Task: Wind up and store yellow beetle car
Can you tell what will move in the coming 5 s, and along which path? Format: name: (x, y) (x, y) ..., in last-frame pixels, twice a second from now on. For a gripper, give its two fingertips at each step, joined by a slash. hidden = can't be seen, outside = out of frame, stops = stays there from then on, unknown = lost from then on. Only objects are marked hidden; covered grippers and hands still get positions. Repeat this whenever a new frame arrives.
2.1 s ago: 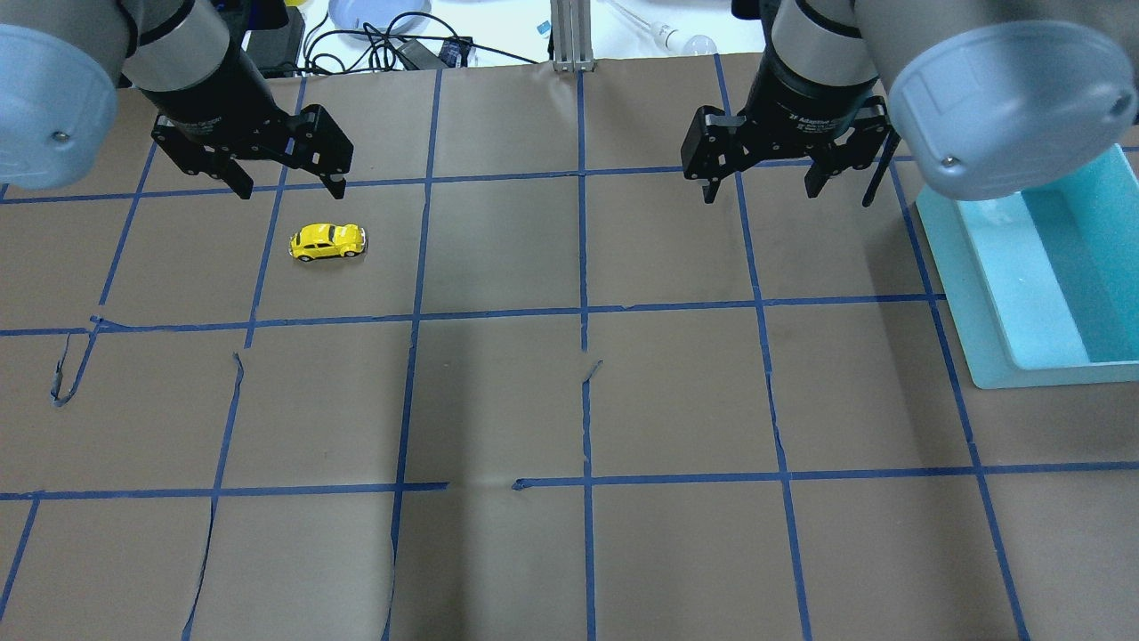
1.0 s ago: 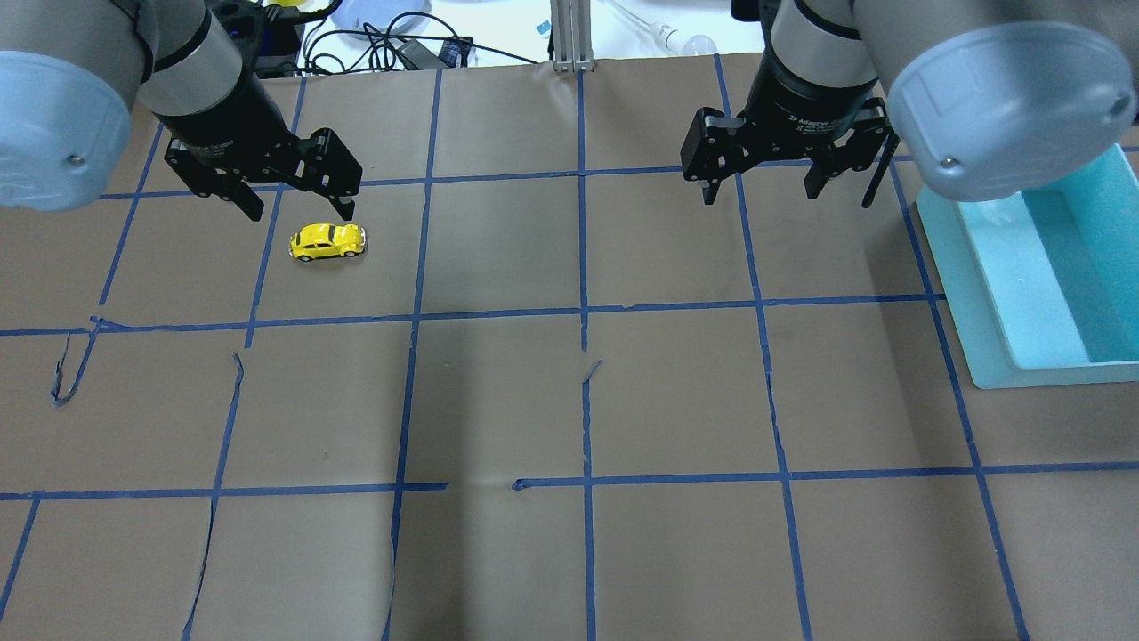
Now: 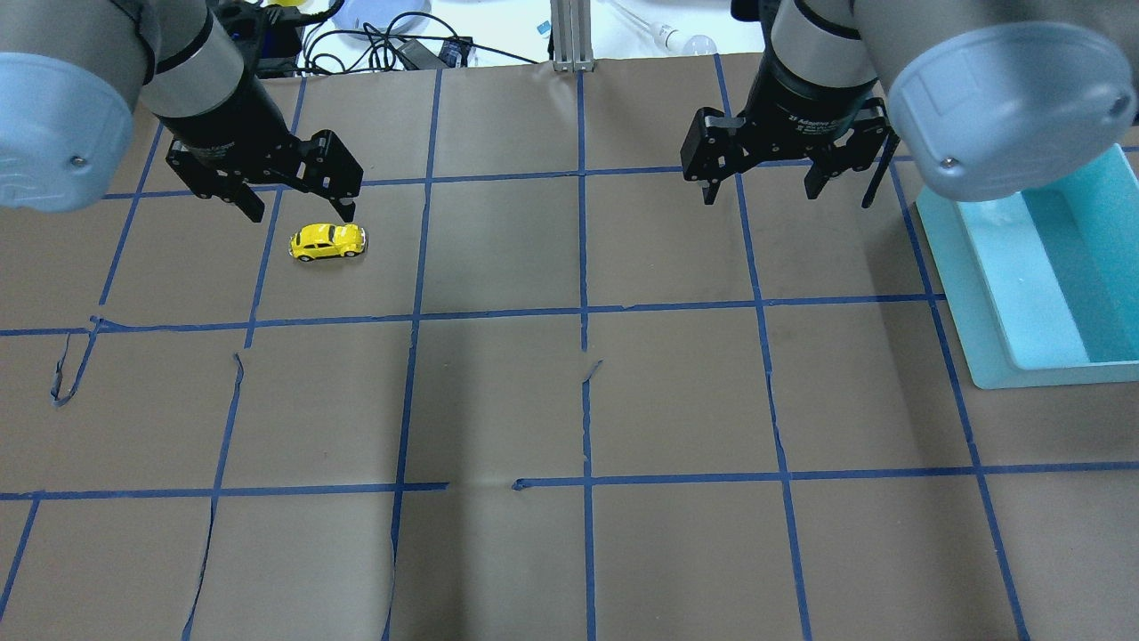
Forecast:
robot's left gripper: (263, 215)/(346, 213) (262, 215)/(345, 213) (261, 215)/(344, 213) (261, 215)/(344, 213) (263, 216)/(346, 213) (263, 216)/(346, 213) (249, 216)/(331, 191) (232, 224)/(290, 171) (260, 232)/(286, 174) (296, 249)/(307, 195) (310, 263)/(321, 214)

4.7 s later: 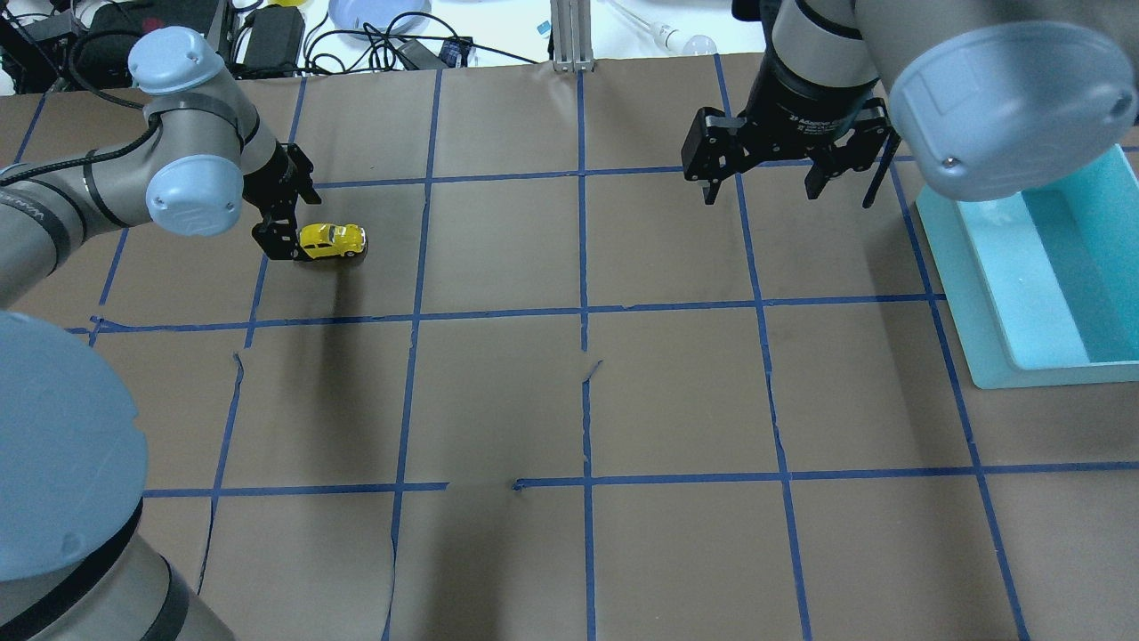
yellow toy beetle car: (327, 242) (327, 242) (327, 245) (332, 244) (353, 237) (381, 238) (388, 244) (388, 246) (383, 246) (378, 247) (374, 247)
robot's left gripper: (302, 255)/(312, 203) (314, 267)/(324, 218) (318, 273)/(327, 230) (322, 257)/(325, 234) (351, 249)/(353, 226) (379, 252)/(380, 228) (384, 257)/(386, 234) (386, 261)/(388, 238) (383, 261)/(385, 238) (379, 262)/(381, 239) (372, 263)/(375, 240)
robot's right gripper: (712, 195)/(806, 190) (712, 194)/(806, 190) (717, 219)/(812, 214) (718, 199)/(815, 194) (715, 173)/(812, 169) stops

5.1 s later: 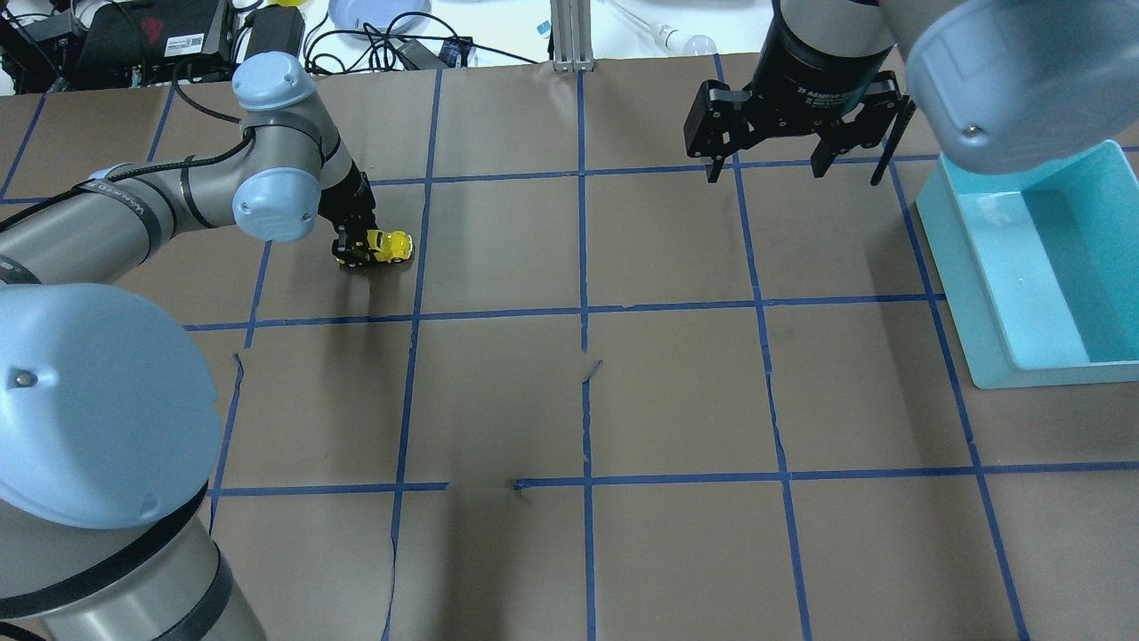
yellow toy beetle car: (374, 247) (358, 247) (343, 248) (333, 249) (325, 250) (333, 250) (410, 245) (566, 232) (717, 220) (775, 216) (797, 214)
robot's left gripper: (371, 263)/(373, 240) (350, 262)/(354, 239) (341, 262)/(345, 239) (329, 264)/(332, 241) (318, 267)/(322, 245) (313, 269)/(318, 235) (304, 265)/(314, 217) (271, 237)/(300, 183) (228, 202)/(300, 164) (259, 205)/(339, 188) (265, 198)/(345, 192)
robot's right gripper: (714, 173)/(811, 168) (714, 173)/(811, 169) (714, 173)/(811, 169) (714, 173)/(811, 169) (714, 173)/(811, 169) (714, 174)/(810, 170) (714, 174)/(810, 170) (714, 174)/(810, 170) (713, 174)/(810, 169) (713, 172)/(810, 168) (738, 189)/(835, 181)

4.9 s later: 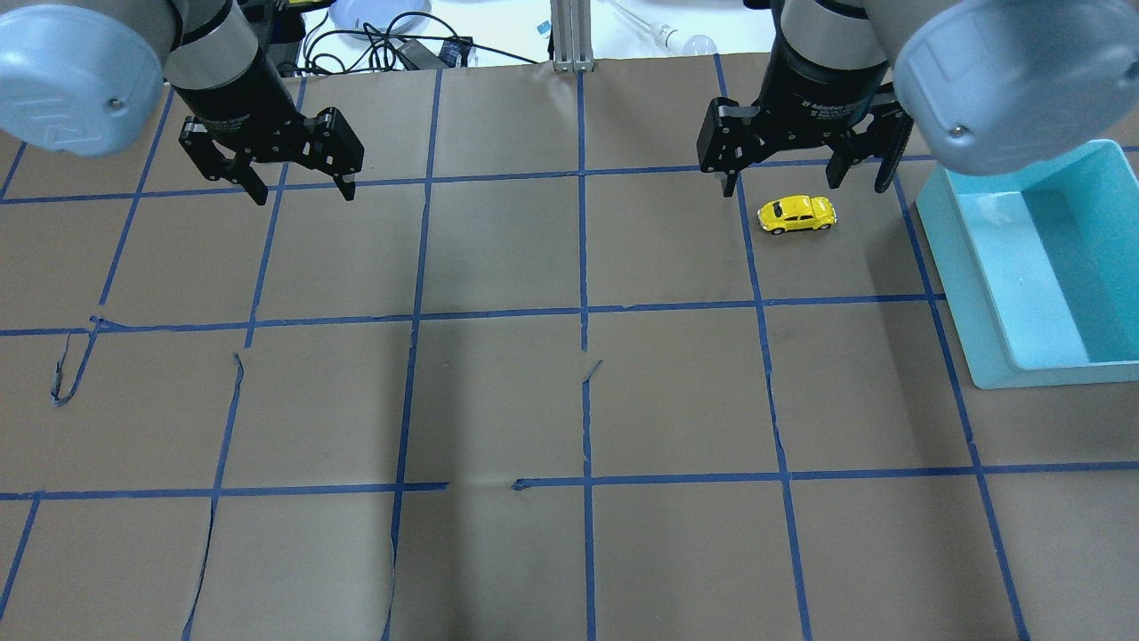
yellow toy beetle car: (797, 214) (797, 214) (797, 214) (797, 214) (797, 214) (797, 214) (801, 208) (860, 176) (986, 179) (1067, 245) (1054, 266)
robot's left gripper: (266, 198)/(346, 192) (254, 197)/(338, 193) (249, 206)/(334, 202) (249, 214)/(334, 210) (248, 212)/(334, 209) (251, 216)/(336, 213) (252, 220)/(337, 216) (254, 220)/(339, 216) (255, 221)/(339, 217) (255, 226)/(339, 223) (256, 231)/(340, 227)
robot's right gripper: (731, 186)/(827, 179) (778, 176)/(861, 151) (777, 204)/(833, 168) (766, 219)/(787, 170) (804, 225)/(806, 175) (802, 226)/(803, 185) (802, 216)/(802, 192) (859, 185)/(861, 158) (1004, 189)/(1009, 161) (1077, 251)/(1082, 225) (1056, 280)/(1061, 256)

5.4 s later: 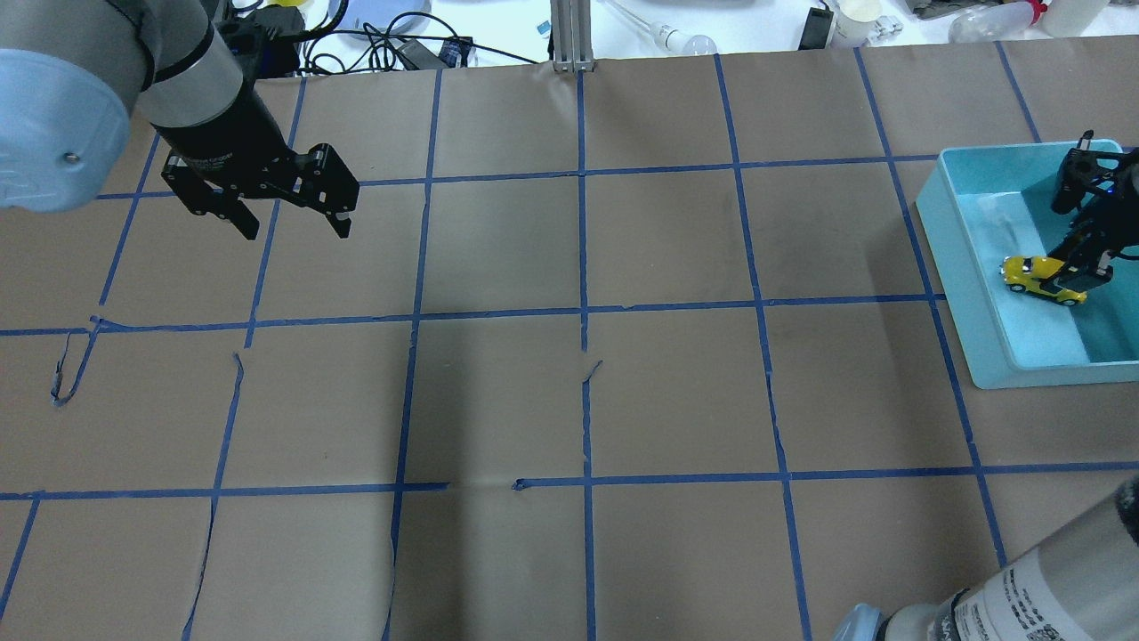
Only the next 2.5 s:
robot's right gripper: (1056, 283)/(1066, 242) (1091, 234)/(1107, 177) (1093, 191)/(1123, 128) (976, 181)/(1033, 129) (830, 168)/(914, 135) (760, 167)/(856, 155)

